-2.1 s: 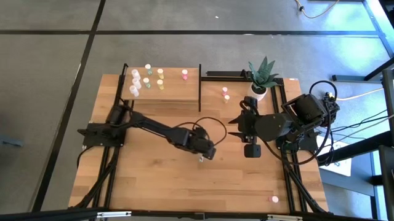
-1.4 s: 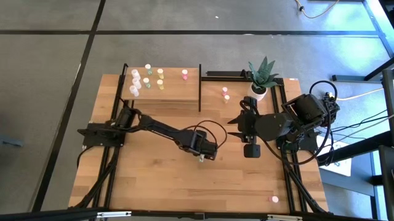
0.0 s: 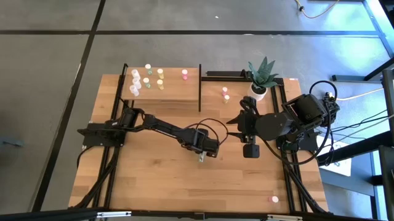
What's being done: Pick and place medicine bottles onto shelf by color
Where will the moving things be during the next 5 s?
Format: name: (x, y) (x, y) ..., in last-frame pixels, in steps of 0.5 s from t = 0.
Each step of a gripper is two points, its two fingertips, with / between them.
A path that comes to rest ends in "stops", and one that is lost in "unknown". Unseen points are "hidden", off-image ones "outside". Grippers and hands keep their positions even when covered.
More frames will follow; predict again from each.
green medicine bottle with white cap: (202, 156) (203, 156) (202, 156) (202, 156) (201, 156) (200, 156) hidden hidden (190, 139) (186, 141) (184, 141)
robot's left gripper: (197, 148)/(208, 152) (195, 152)/(206, 155) (196, 150)/(205, 153) (197, 150)/(205, 152) (198, 150)/(204, 152) (198, 150)/(202, 152) (196, 145)/(200, 147) (192, 136)/(197, 139) (191, 134)/(195, 137) (186, 136)/(191, 138) (185, 136)/(189, 139)

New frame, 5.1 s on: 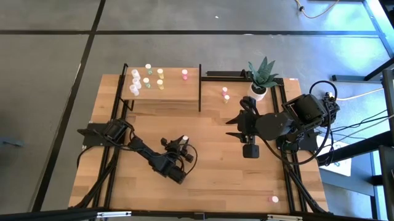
robot's left gripper: (184, 136)/(189, 139) (184, 136)/(188, 139) (184, 136)/(189, 139) (184, 137)/(188, 140) (184, 137)/(189, 141) (184, 140)/(190, 144) (182, 143)/(187, 147) (185, 146)/(190, 147) (185, 146)/(190, 146) (184, 144)/(191, 145) (184, 142)/(193, 143)

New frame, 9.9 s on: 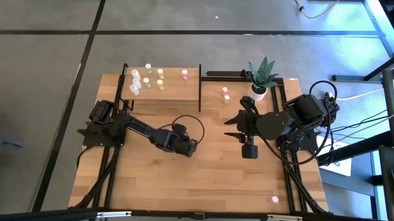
robot's left gripper: (185, 137)/(188, 138) (185, 133)/(188, 134) (181, 130)/(184, 132) (180, 133)/(183, 135) (180, 134)/(182, 136) (180, 135)/(183, 136) (181, 136)/(186, 139) (179, 139)/(186, 144) (178, 147)/(183, 154) (175, 139)/(180, 145) (178, 137)/(179, 145)

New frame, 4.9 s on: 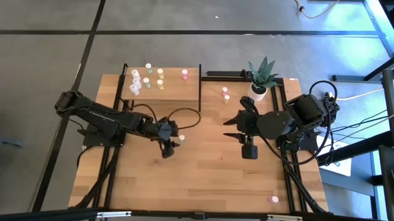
green medicine bottle with white cap: (182, 139) (182, 139) (182, 139) (182, 139) (182, 139) (182, 139) (182, 139) hidden hidden hidden (169, 120)
robot's left gripper: (178, 136)/(180, 144) (182, 135)/(182, 144) (182, 132)/(183, 141) (182, 134)/(183, 142) (183, 134)/(183, 143) (183, 134)/(184, 142) (183, 134)/(184, 143) (183, 135)/(183, 142) (183, 135)/(183, 140) (182, 135)/(182, 139) (175, 121)/(176, 125)

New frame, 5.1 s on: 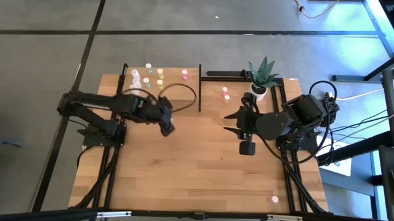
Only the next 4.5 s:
green medicine bottle with white cap: (169, 120) (150, 107) hidden hidden hidden hidden hidden hidden hidden hidden
robot's left gripper: (170, 115)/(172, 119) (147, 97)/(151, 99) (141, 94)/(146, 96) (144, 91)/(148, 92) stops

